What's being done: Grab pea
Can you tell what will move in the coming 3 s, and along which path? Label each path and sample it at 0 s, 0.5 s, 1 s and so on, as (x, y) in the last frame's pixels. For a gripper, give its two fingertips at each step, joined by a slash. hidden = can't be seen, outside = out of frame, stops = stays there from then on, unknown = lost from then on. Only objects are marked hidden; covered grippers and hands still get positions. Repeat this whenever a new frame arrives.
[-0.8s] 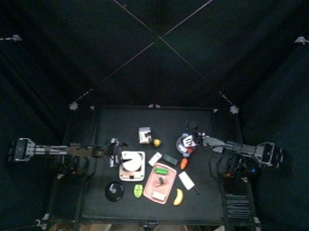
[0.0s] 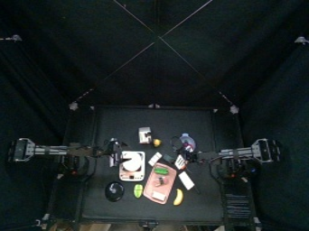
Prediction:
robot's right gripper: (169, 163)/(175, 155) (163, 174)/(167, 164) (160, 174)/(163, 164) (160, 175)/(164, 166) stops

